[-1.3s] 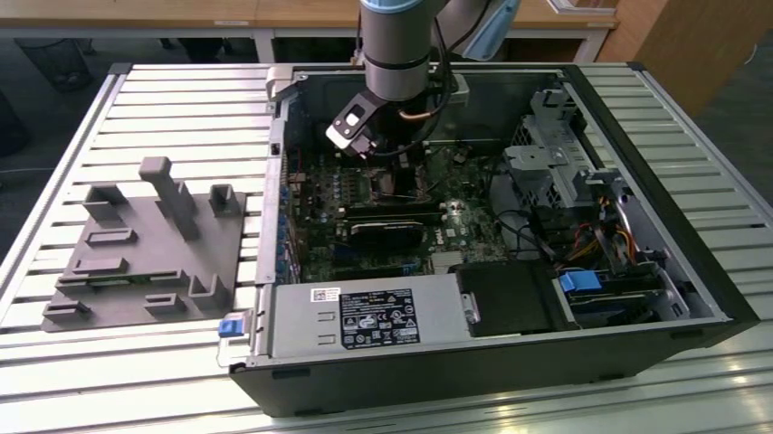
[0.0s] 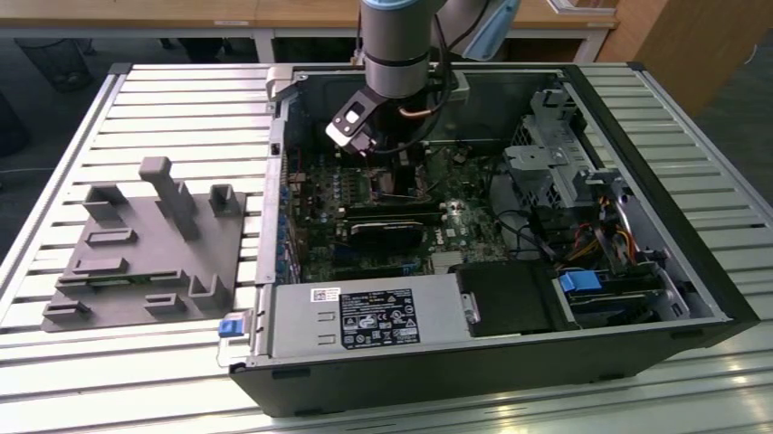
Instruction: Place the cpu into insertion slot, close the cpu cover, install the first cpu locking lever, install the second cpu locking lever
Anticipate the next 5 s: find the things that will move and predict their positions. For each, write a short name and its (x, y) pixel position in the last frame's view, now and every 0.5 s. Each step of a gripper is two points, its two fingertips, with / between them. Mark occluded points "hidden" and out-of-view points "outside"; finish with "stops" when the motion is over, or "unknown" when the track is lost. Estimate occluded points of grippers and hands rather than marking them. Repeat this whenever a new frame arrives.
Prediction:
gripper: (401, 204)/(396, 177) (402, 203)/(396, 176) (401, 201)/(397, 180) (400, 197)/(398, 184) (399, 192)/(398, 188) (399, 190)/(399, 189) stops

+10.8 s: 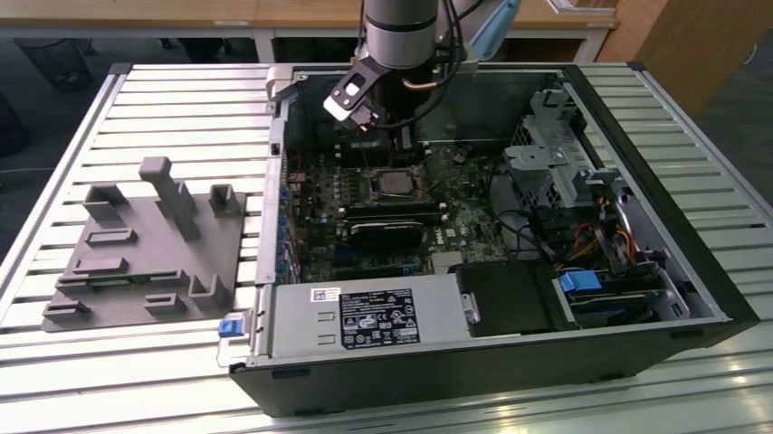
gripper: (400, 176)/(400, 176) (400, 173)/(400, 173) (401, 163)/(401, 163) (401, 159)/(401, 158) (402, 160)/(402, 160) (403, 163)/(403, 163) (409, 163)/(409, 162) (411, 161)/(411, 161) (419, 160)/(419, 159) (427, 159)/(427, 159) (431, 160)/(431, 160)

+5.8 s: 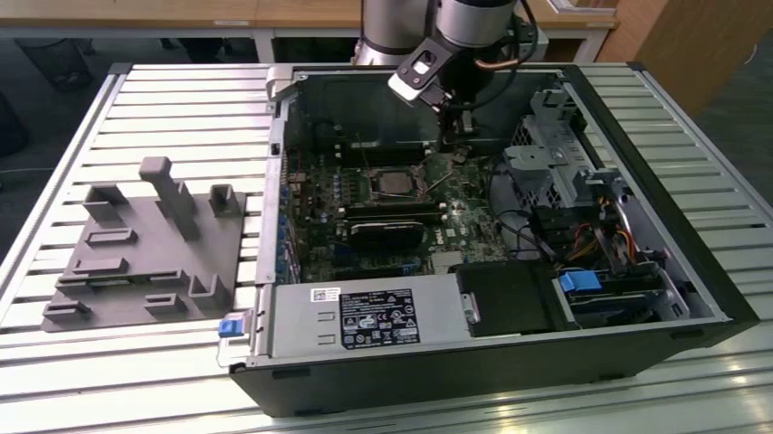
gripper: (444, 161)/(443, 161) (449, 162)/(449, 161) (453, 162)/(453, 161) (455, 161)/(455, 160) (458, 160)/(458, 160) (460, 159)/(460, 159) (461, 161)/(461, 160) (461, 163)/(461, 162) (461, 165)/(461, 164) stops

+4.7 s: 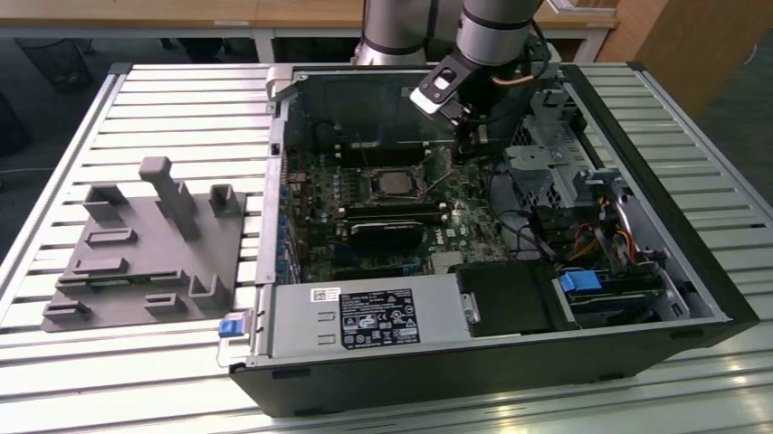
metal CPU socket cover: (437, 178) (434, 174) (429, 171) (423, 169) (416, 168) (407, 172) (399, 178) stops
gripper: (460, 168)/(460, 168) (454, 169)/(453, 168) (446, 169)/(445, 169) (437, 170)/(437, 170) (431, 171)/(430, 171) (425, 173)/(425, 172) (421, 174)/(421, 174) (415, 176)/(415, 176) (413, 178)/(413, 178) (407, 180)/(407, 180) (398, 182)/(398, 182)

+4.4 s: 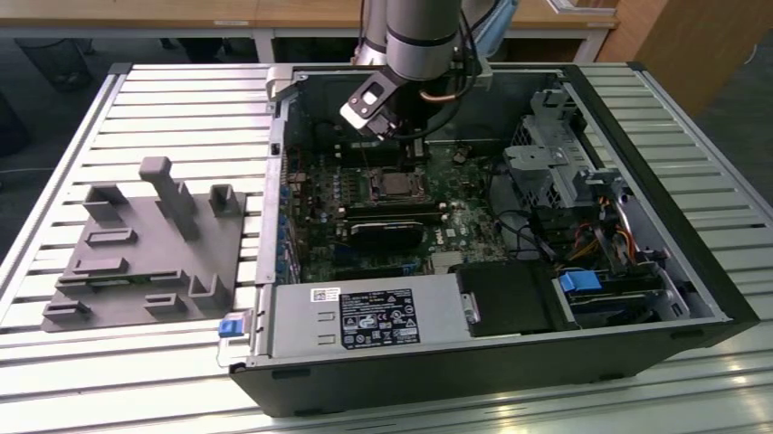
gripper: (409, 180)/(408, 179) (399, 182)/(399, 181) (393, 184)/(393, 183) (390, 186)/(390, 186) (389, 189)/(389, 189) (389, 191)/(388, 190) (389, 191)/(389, 191) (392, 191)/(392, 191) stops

